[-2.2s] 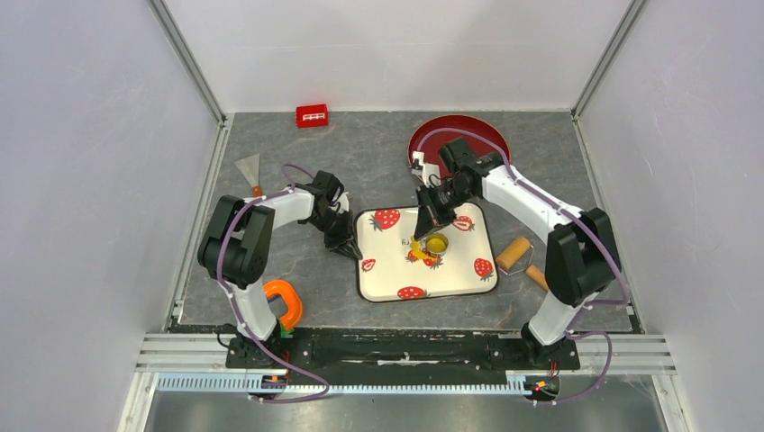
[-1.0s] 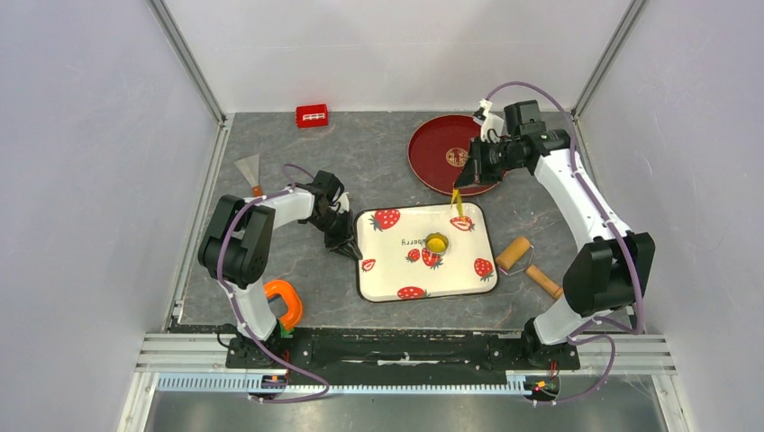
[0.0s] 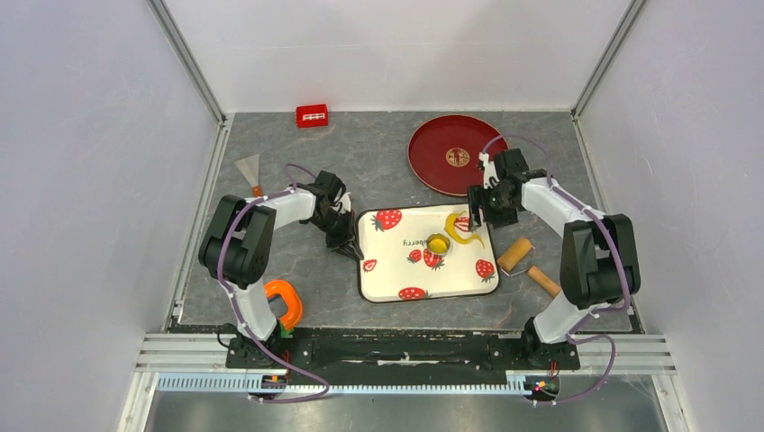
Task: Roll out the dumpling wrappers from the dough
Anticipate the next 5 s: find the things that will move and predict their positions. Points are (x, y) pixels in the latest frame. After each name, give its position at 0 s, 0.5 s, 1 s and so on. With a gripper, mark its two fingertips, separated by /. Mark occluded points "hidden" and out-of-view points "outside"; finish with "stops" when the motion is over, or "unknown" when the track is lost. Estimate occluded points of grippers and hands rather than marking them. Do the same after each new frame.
round red plate: (458, 155) (458, 155) (458, 156) (456, 166) (454, 172) stops
yellow dough strip: (460, 232) (460, 232) (460, 237) (462, 241) (465, 244) stops
metal ring cutter: (438, 245) (437, 246) (435, 248) (437, 252) (440, 255) (442, 257) (444, 257) (443, 256) (443, 251) (445, 242) (480, 209)
robot's right gripper: (470, 228)/(492, 226) (465, 204)/(494, 202) (444, 183)/(470, 181) (421, 197)/(445, 194) (424, 208)/(449, 204) (443, 228)/(459, 224) (449, 256)/(461, 253) (450, 257)/(455, 256) (454, 254)/(455, 253) (456, 240)/(456, 240) (496, 204)/(496, 204)

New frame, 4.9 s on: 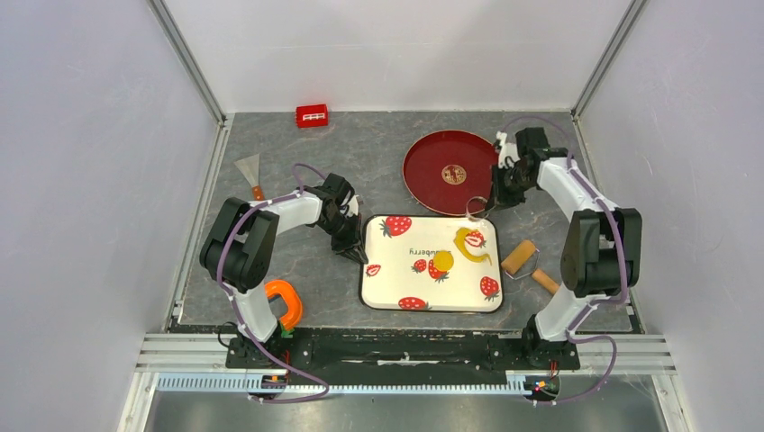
metal ring cutter: (476, 209) (498, 212) (507, 214) stops
metal scraper with wooden handle: (254, 186) (254, 186) (254, 186) (254, 186) hidden (254, 186) (254, 186) (255, 187) (275, 197) (322, 221) (323, 228)
robot's left gripper: (366, 262)/(366, 262) (366, 262)/(366, 262) (364, 261)/(370, 260) (348, 227)/(365, 225) (294, 222)/(313, 214) (263, 218)/(281, 207) (249, 210)/(266, 201) (262, 211)/(264, 210) (275, 224)/(276, 224) (322, 252)/(324, 252) (314, 251)/(327, 250)
robot's right gripper: (487, 209)/(488, 209) (512, 209)/(520, 212) (495, 203)/(523, 211) (469, 199)/(497, 201) (455, 209)/(482, 208) (449, 219)/(476, 218) (448, 220)/(476, 218) (447, 217)/(475, 216) stops

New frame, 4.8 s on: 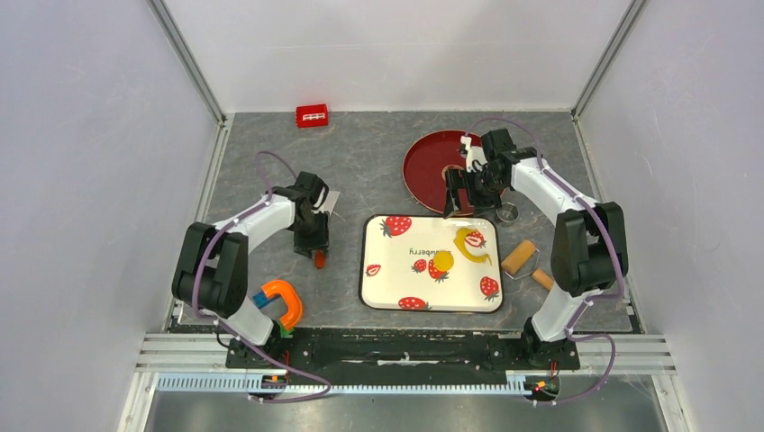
metal scraper with wooden handle: (323, 228) (323, 228) (325, 226) (323, 179) (347, 186) (373, 204) (389, 216) (387, 215) (389, 204) (381, 215) (384, 237)
robot's left gripper: (314, 255)/(326, 254) (316, 247)/(327, 247) (320, 245)/(322, 245) (317, 200)/(318, 200) (337, 205)/(338, 206) (360, 232)/(361, 233) (369, 231)/(369, 232) (368, 225)/(368, 226) (365, 214)/(366, 215) (352, 221)/(353, 222) (359, 243)/(359, 244)
robot's right gripper: (445, 215)/(472, 213) (445, 217)/(472, 215) (445, 217)/(472, 215) (444, 205)/(471, 202) (435, 171)/(461, 168) (429, 172)/(452, 171) (422, 202)/(443, 202) (424, 211)/(446, 211) (426, 210)/(450, 209) (451, 223)/(477, 221) (462, 263)/(490, 264)

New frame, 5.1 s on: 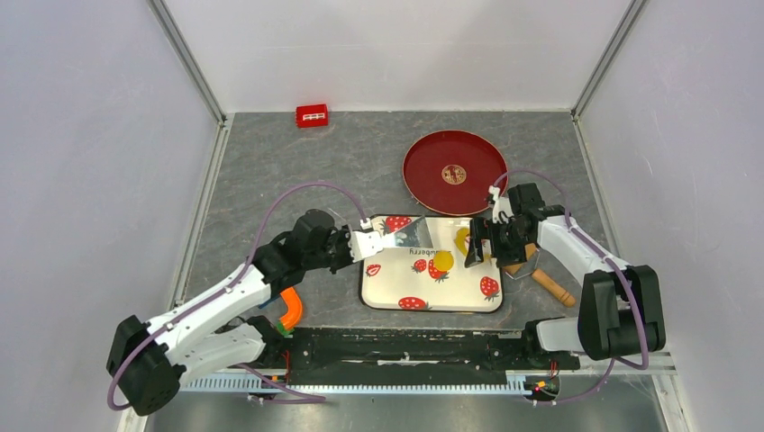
metal scraper with wooden handle: (386, 242) (385, 246) (386, 248) (392, 247) (393, 248) (395, 254) stops
wooden dough roller: (534, 270) (541, 273) (548, 276) stops
robot's left gripper: (361, 248)/(361, 249) (362, 258)/(362, 260) (364, 252)/(365, 253) (370, 251)/(371, 252) (372, 251)/(372, 252) (374, 257)/(374, 259) (371, 264)/(371, 265) (372, 262)/(372, 264) stops

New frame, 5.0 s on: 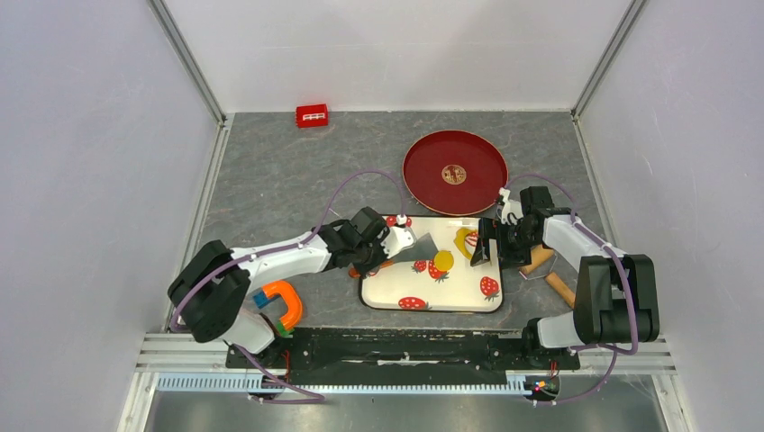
yellow dough disc: (443, 260) (443, 260) (443, 260) (443, 260) (446, 261) (452, 261) (454, 242) (450, 204) (454, 171) hidden (455, 172)
metal scraper with wooden handle: (395, 258) (393, 260) (396, 260) (400, 260) (405, 261) (411, 261) (412, 247) (412, 218) (420, 188) (424, 179) (426, 184)
robot's left gripper: (377, 265)/(377, 266) (374, 268)/(375, 269) (379, 266)/(379, 267) (381, 269)/(381, 270) (387, 268)/(387, 269) (393, 271)/(393, 272) (396, 258)/(396, 259) (389, 235)/(390, 235) (408, 202)/(409, 202) (413, 195)/(414, 195) (414, 197)/(415, 198)
robot's right gripper: (471, 263)/(499, 266) (471, 263)/(498, 266) (471, 263)/(498, 265) (471, 263)/(498, 265) (470, 262)/(497, 265) (470, 262)/(497, 265) (470, 237)/(497, 240) (468, 201)/(492, 204) (449, 180)/(449, 180) (439, 167)/(439, 167) (440, 176)/(440, 176)

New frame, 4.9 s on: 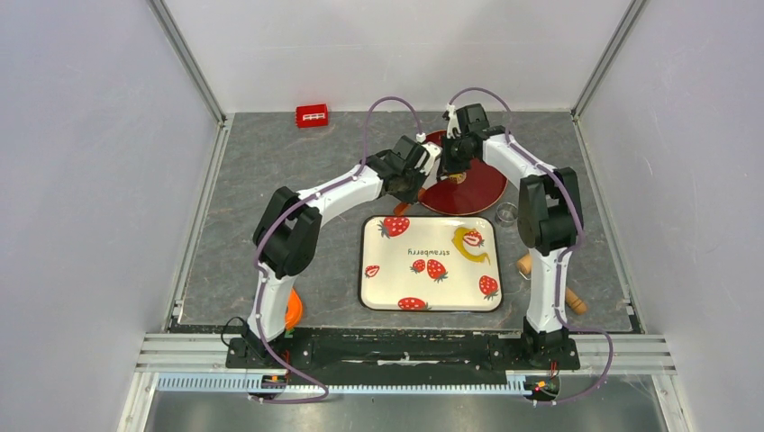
metal scraper with wooden handle: (426, 184) (427, 183) (431, 178) (422, 182) (352, 195) stops
robot's left gripper: (414, 198)/(415, 198) (414, 198)/(415, 198) (418, 192)/(419, 193) (408, 191)/(409, 192) (369, 194)/(369, 194) (345, 203)/(345, 203) (336, 207)/(344, 203) (324, 197)/(333, 187) (318, 188)/(326, 182) (306, 186)/(325, 187) (286, 203)/(309, 205)
robot's right gripper: (439, 173)/(439, 173) (445, 176)/(445, 176) (450, 174)/(450, 174) (453, 174)/(453, 174) (439, 182)/(447, 181) (430, 169)/(451, 169) (444, 184)/(471, 185) (451, 186)/(477, 188) (457, 186)/(486, 186) (474, 184)/(506, 182) (481, 197)/(514, 194)

